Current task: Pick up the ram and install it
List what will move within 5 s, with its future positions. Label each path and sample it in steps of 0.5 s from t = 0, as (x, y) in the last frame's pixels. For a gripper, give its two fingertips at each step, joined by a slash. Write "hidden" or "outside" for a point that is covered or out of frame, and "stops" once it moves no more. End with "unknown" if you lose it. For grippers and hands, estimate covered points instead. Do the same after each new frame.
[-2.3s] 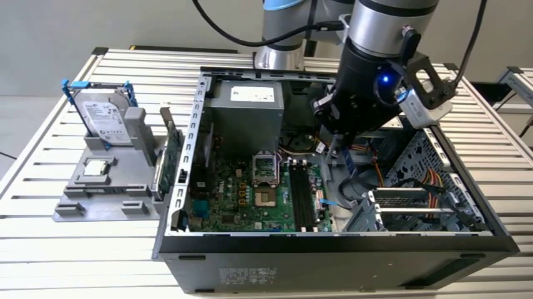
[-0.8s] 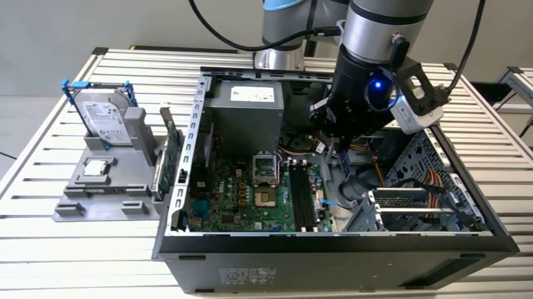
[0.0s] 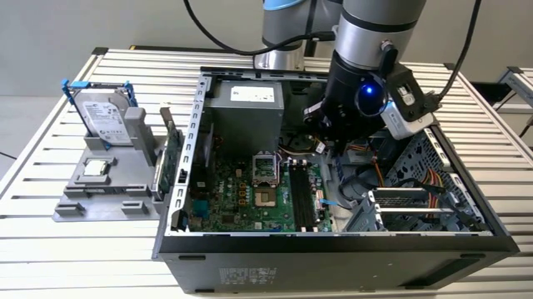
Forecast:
RAM stick: (337, 165) (335, 168) (333, 170) (333, 171) (332, 173) (330, 177) (329, 180) (329, 181) stops
gripper: (336, 153)/(336, 153) (333, 156)/(333, 156) (332, 157)/(332, 157) (332, 158)/(332, 158) (330, 161)/(330, 161) (329, 164)/(329, 164) (328, 167)/(328, 167) (328, 168)/(328, 168) (328, 169)/(328, 169) (328, 171)/(328, 171) (328, 173)/(328, 173)

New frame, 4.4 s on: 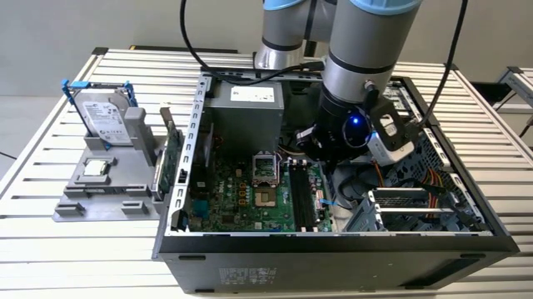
RAM stick: (329, 183) (329, 184) (328, 187) (326, 189) (324, 191) (323, 193) (321, 194) (320, 195) stops
gripper: (328, 170)/(328, 170) (328, 173)/(328, 173) (327, 176)/(327, 176) (326, 179)/(326, 179) (325, 181)/(325, 181) (323, 184)/(323, 184) (321, 184)/(321, 184) (320, 185)/(320, 185) stops

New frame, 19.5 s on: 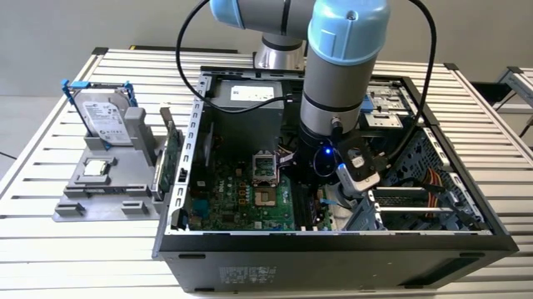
gripper: (312, 193)/(312, 193) (312, 193)/(312, 193) (312, 193)/(312, 193) (312, 193)/(312, 193) (312, 193)/(312, 193) (336, 190)/(289, 189) (336, 190)/(289, 189) (337, 187)/(290, 186) (339, 183)/(291, 183) stops

